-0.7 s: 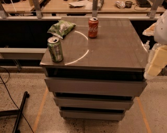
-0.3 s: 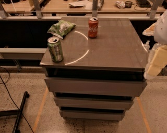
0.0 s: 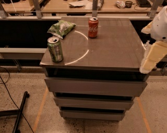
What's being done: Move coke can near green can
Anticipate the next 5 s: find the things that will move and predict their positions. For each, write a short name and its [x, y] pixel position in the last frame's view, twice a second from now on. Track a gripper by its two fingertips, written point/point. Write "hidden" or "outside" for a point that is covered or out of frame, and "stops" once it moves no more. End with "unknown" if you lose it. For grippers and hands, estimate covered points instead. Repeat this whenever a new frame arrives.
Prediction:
robot gripper with yellow fingers: [142, 71]/[142, 31] [131, 55]/[137, 23] [121, 41]/[131, 16] [112, 31]/[124, 12] [103, 25]/[116, 10] [97, 25]/[107, 13] [91, 26]/[98, 16] [87, 26]/[91, 19] [87, 24]/[91, 18] stops

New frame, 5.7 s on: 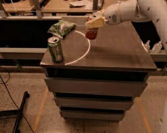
red coke can: [92, 27] [88, 38] [84, 48] [80, 53] [77, 51] [75, 50] [74, 51] [73, 51] stops
robot gripper with yellow fingers: [86, 24]/[90, 16] [82, 37]/[85, 26] [78, 47]/[79, 35] [74, 52]/[75, 41] [71, 51]/[72, 40] [69, 50]/[70, 39] [67, 51]/[69, 39] [66, 52]/[68, 40] [69, 58]/[72, 33] [78, 57]/[78, 31] [94, 57]/[89, 29]

